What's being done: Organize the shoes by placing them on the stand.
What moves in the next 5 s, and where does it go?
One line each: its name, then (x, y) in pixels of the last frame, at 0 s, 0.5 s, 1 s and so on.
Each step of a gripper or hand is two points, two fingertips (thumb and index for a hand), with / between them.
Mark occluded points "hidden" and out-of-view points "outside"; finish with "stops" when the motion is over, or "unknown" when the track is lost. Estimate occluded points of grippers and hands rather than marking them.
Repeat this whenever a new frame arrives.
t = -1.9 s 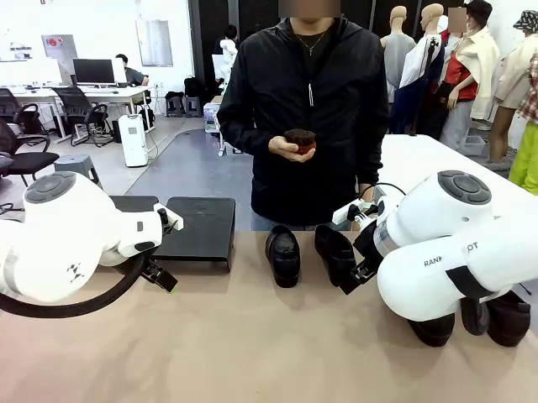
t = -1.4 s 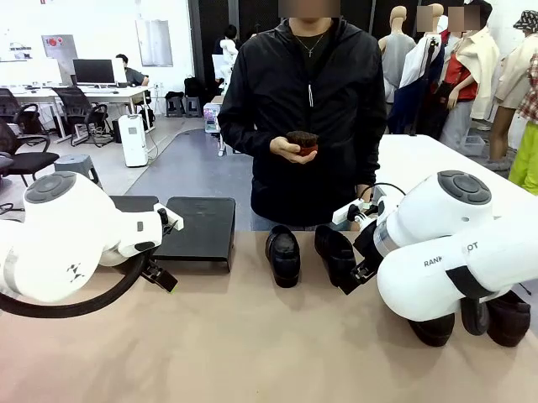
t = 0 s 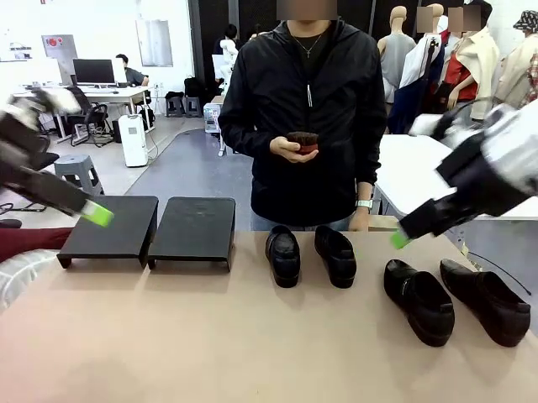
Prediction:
black leather shoe: (419, 302) (419, 302) (419, 302) (400, 279) (353, 221) (314, 174) (312, 173) (310, 172) (311, 172) (322, 173) (356, 196)
wooden shoe brush: (303, 143) (305, 145) (306, 147) (301, 148) (287, 146) (278, 145) (285, 145) (292, 145) (287, 137) (279, 133) (281, 136)
hand on the left: (300, 147)/(318, 151) (301, 149)/(319, 153) (301, 152)/(319, 155) (294, 153)/(312, 154) (281, 151)/(299, 154) (274, 149)/(290, 153) (284, 148)/(298, 148) (294, 147)/(306, 142) (287, 133)/(298, 137) (276, 130)/(290, 136) (278, 138)/(295, 141)
hand on the right: (349, 231)/(354, 241) (367, 225)/(369, 237) (416, 251)/(421, 269) (413, 267)/(433, 286) (364, 206)/(378, 230) (325, 156)/(333, 184) (322, 155)/(331, 183) (320, 153)/(329, 181) (322, 152)/(331, 181) (334, 152)/(343, 181) (371, 177)/(382, 204)
robot's left gripper: (105, 219)/(78, 210) (10, 208)/outside (22, 209)/outside stops
robot's right gripper: (431, 234)/(395, 242) (488, 218)/(445, 227) (473, 225)/(432, 234) (463, 226)/(422, 236) outside outside (510, 211)/(470, 212) (394, 191)/(361, 194) (531, 198)/(500, 188) outside/(536, 194) (449, 196)/(418, 188)

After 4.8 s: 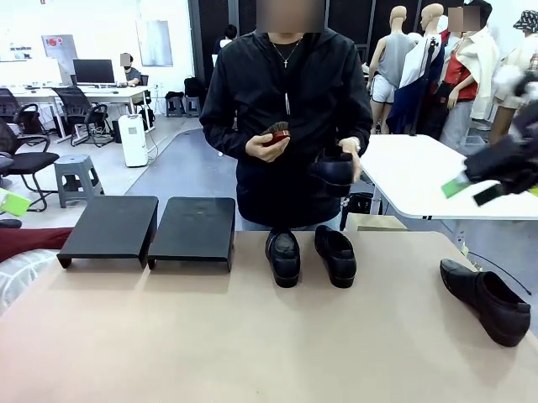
black leather shoe: (332, 172) (391, 232) (416, 281) (426, 308) stops
wooden shoe brush: (275, 134) (291, 139) (299, 145) (298, 147) (286, 142) (277, 138) (277, 137) (276, 137) (282, 139) (292, 140) (300, 139)
hand on the left: (272, 136)/(289, 139) (287, 142)/(304, 146) (294, 148)/(311, 153) (293, 150)/(310, 154) (282, 145)/(299, 148) (275, 141)/(291, 143) (275, 140)/(291, 142) (274, 139)/(290, 142) (281, 144)/(297, 144) (290, 144)/(305, 147) (296, 140)/(314, 144)
hand on the right: (345, 152)/(354, 181) (411, 215)/(425, 240) (439, 268)/(452, 293) (423, 279)/(434, 301) (355, 230)/(364, 244) (338, 230)/(343, 239) (332, 232)/(337, 241) (329, 233)/(334, 243) (334, 233)/(339, 242) (339, 231)/(344, 241) outside
robot's right gripper: (482, 204)/(452, 192) (531, 182)/(500, 171) outside outside (477, 181)/(441, 174) (339, 193)/(302, 190) (336, 195)/(299, 191) (324, 227)/(292, 219) (316, 235)/(284, 227) (318, 250)/(287, 244) (309, 255)/(286, 251)

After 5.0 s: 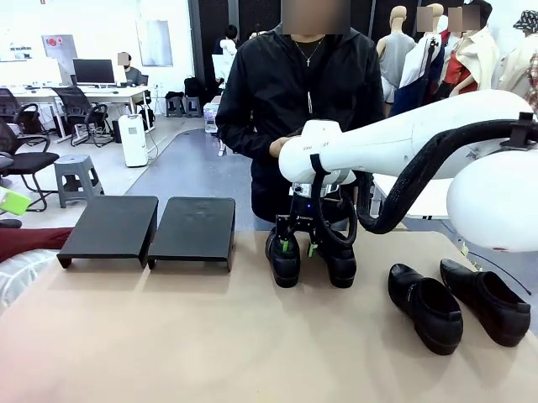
black leather shoe: (283, 256) (283, 256) (283, 252) (293, 277) (293, 285) (247, 303) (201, 322) (192, 326) stops
black leather shoe: (488, 301) (488, 301) (488, 301) (488, 301) (488, 301) (488, 301) (488, 301) (474, 273) (458, 237) (403, 204) hidden
wooden shoe brush: (300, 139) (304, 139) hidden hidden hidden hidden (309, 146) (307, 145) (304, 143) (294, 139) hidden
hand on the left: (296, 140)/(314, 144) (300, 138)/(318, 145) (303, 139)/(319, 147) (305, 140)/(320, 149) (303, 146)/(321, 153) (303, 147)/(321, 154) (303, 148)/(322, 154) (302, 147)/(320, 153) (300, 144)/(317, 150) (291, 141)/(308, 145) outside
hand on the right: outside outside (381, 208)/(386, 221) (451, 188)/(437, 202) (496, 236)/(485, 244) (503, 265)/(506, 279) (510, 295)/(526, 313) (502, 270)/(520, 293) (490, 232)/(507, 260) (429, 201)/(437, 223) (369, 175)/(375, 200)
robot's right gripper: (309, 255)/(286, 251) (300, 255)/(294, 254) (298, 247)/(297, 247) (312, 265)/(310, 264) (313, 276)/(312, 276) (239, 322)/(237, 322) (202, 334)/(201, 334) (205, 333)/(196, 332) (217, 331)/(187, 327) (222, 325)/(178, 321) (253, 293)/(204, 292)

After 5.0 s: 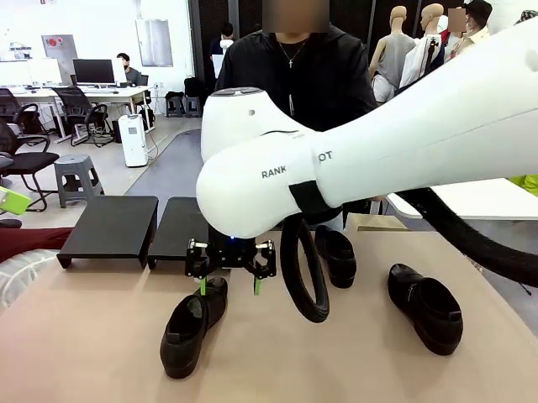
wooden shoe brush: hidden hidden (276, 136) (286, 137) (303, 139) (320, 140) (322, 140) (325, 141) (323, 138) stops
hand on the left: outside outside (272, 138)/(288, 140) (283, 138)/(299, 139) (301, 138)/(316, 137) (319, 139)/(334, 134) (322, 138)/(337, 135) (320, 136)/(334, 133) (318, 135)/(331, 131) stops
hand on the right: (369, 175)/(375, 200) outside outside outside outside (350, 153)/(352, 180) (351, 154)/(354, 180) (354, 154)/(357, 181) (352, 150)/(354, 176) (350, 148)/(352, 174) (349, 146)/(352, 172)
robot's left gripper: (23, 206)/outside (23, 206)/outside (23, 206)/outside (23, 206)/outside (23, 206)/outside (23, 206)/outside (23, 206)/outside (23, 206)/outside (112, 256)/(72, 239) (212, 285)/(168, 265) (215, 286)/(172, 266)
robot's right gripper: (253, 293)/(204, 292) (192, 340)/(140, 361) (274, 294)/(226, 308) (428, 290)/(385, 276) (519, 249)/(502, 204) (521, 253)/(501, 209) stops

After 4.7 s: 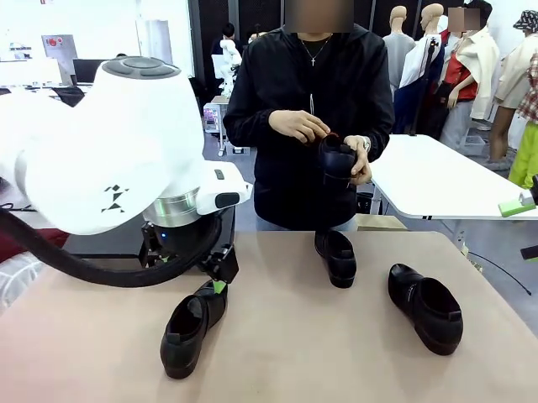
black leather shoe: (192, 327) (192, 327) (192, 327) (193, 327) (195, 327) (197, 326) (189, 315) (153, 287) (123, 267) (137, 259) (66, 203)
robot's left gripper: (219, 287)/(177, 266) (221, 299)/(180, 281) (227, 324)/(189, 310) (229, 345)/(191, 333) (228, 343)/(201, 336) (216, 340)/(210, 338) (207, 330)/(205, 329) (161, 289)/(159, 288) (146, 284)/(144, 284) (149, 275)/(147, 274) (76, 212)/(74, 212)

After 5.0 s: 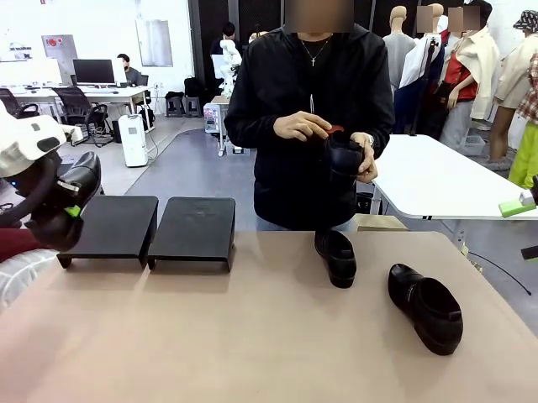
black leather shoe: (66, 203) (69, 202) (73, 201) (77, 200) (82, 206) (87, 212) (92, 217) stops
black leather shoe: (344, 159) (343, 158) (342, 157) (340, 156) (337, 155) (333, 153) (329, 152) (328, 150) (327, 148) (328, 152) (329, 155)
wooden shoe brush: (327, 134) (325, 133) (323, 133) (321, 132) (317, 131) (312, 131) (308, 130) (307, 128) (306, 127) (296, 120) (290, 116)
hand on the left: (319, 130)/(331, 127) (317, 129)/(330, 126) (315, 128)/(328, 125) (313, 128)/(326, 124) (308, 127)/(322, 123) (303, 125)/(317, 123) (298, 124)/(313, 122) (298, 123)/(312, 120) (298, 122)/(311, 119) (286, 118)/(303, 123) (279, 116)/(298, 125)
hand on the right: (357, 144)/(359, 171) (356, 142)/(358, 170) (355, 141)/(357, 168) (354, 140)/(356, 167) (349, 137)/(354, 165) (344, 134)/(351, 163) (340, 131)/(349, 161) (338, 129)/(347, 158) (337, 128)/(346, 155) (338, 132)/(347, 161) (339, 134)/(348, 165)
robot's left gripper: (76, 212)/(74, 212) (63, 205)/(61, 205) (65, 207)/(64, 207) (85, 208)/(83, 208) (94, 213)/(92, 212) (102, 207)/(85, 205) (82, 214)/(52, 208) (4, 233)/(11, 231) (62, 169)/(51, 192) (41, 177)/(35, 198) (40, 176)/(34, 197)

